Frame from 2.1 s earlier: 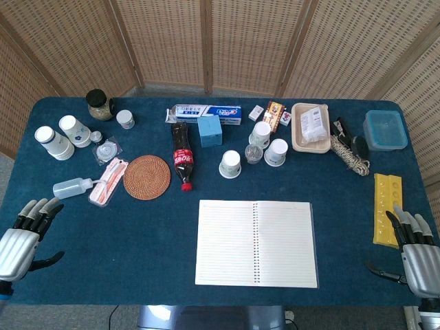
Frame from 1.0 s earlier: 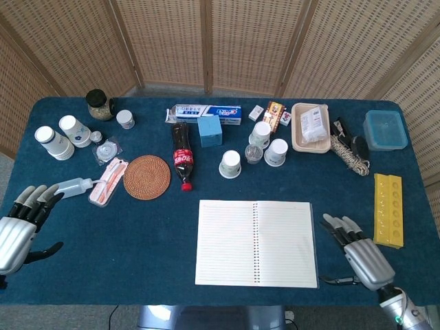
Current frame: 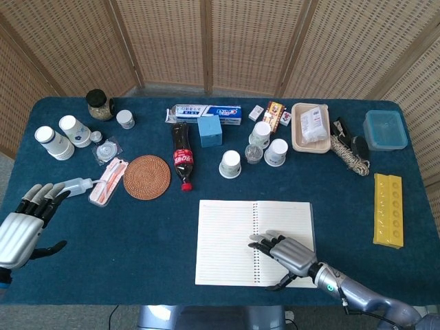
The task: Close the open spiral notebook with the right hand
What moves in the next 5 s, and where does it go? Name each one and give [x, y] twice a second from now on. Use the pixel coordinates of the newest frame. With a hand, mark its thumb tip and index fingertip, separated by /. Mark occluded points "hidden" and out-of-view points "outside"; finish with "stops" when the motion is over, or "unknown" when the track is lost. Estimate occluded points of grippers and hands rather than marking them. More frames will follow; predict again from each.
white spiral notebook: [256, 243] [256, 244] [259, 245] [267, 250] [272, 252] [273, 253] [275, 254] [280, 257] stops
left robot hand: [67, 242]/[70, 191] [71, 242]/[75, 192] [75, 243]/[80, 193] [77, 243]/[83, 194] [76, 243]/[81, 194] [74, 244]/[78, 194] [75, 244]/[79, 194] [76, 244]/[82, 195] [77, 245]/[82, 195] stops
right robot hand: [265, 288]/[248, 245] [277, 293]/[260, 251] [291, 303]/[276, 260] [299, 311]/[287, 267] [295, 305]/[284, 262] [290, 300]/[279, 257] [296, 309]/[286, 266] [304, 315]/[296, 272] [311, 316]/[303, 272] [329, 311]/[321, 268] [343, 312]/[334, 274]

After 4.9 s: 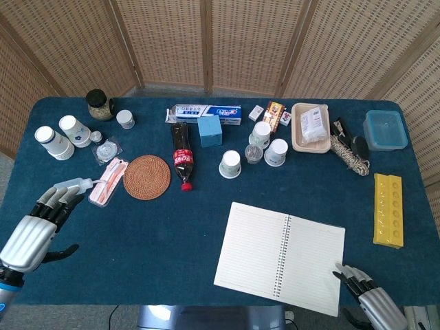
white spiral notebook: [282, 258] [282, 258] [282, 258] [282, 258] [281, 258] [278, 255] [273, 251] [261, 247] [251, 245] [244, 243] [243, 245]
left robot hand: [78, 245]/[84, 196] [82, 246]/[88, 197] [81, 245]/[87, 195] [78, 244]/[83, 195] [76, 243]/[80, 193] [75, 244]/[77, 194] [73, 244]/[74, 194] [71, 244]/[70, 193] [69, 243]/[68, 193] stops
right robot hand: [343, 309]/[333, 272] [344, 320]/[336, 279] [339, 319]/[330, 279] [333, 316]/[322, 278] [331, 314]/[325, 298] [328, 310]/[317, 273] [321, 300]/[308, 251] [307, 283]/[301, 236] [292, 275]/[286, 228] [258, 265]/[253, 224] [254, 264]/[241, 220]

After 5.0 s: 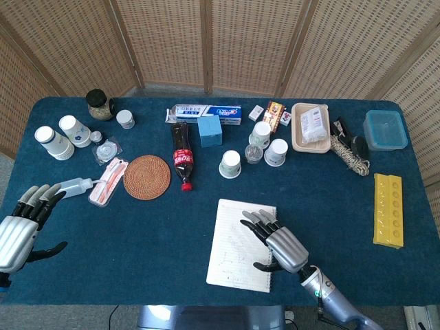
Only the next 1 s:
right robot hand: [254, 264]/[240, 220] [297, 245]/[284, 201] [326, 238]/[323, 192]

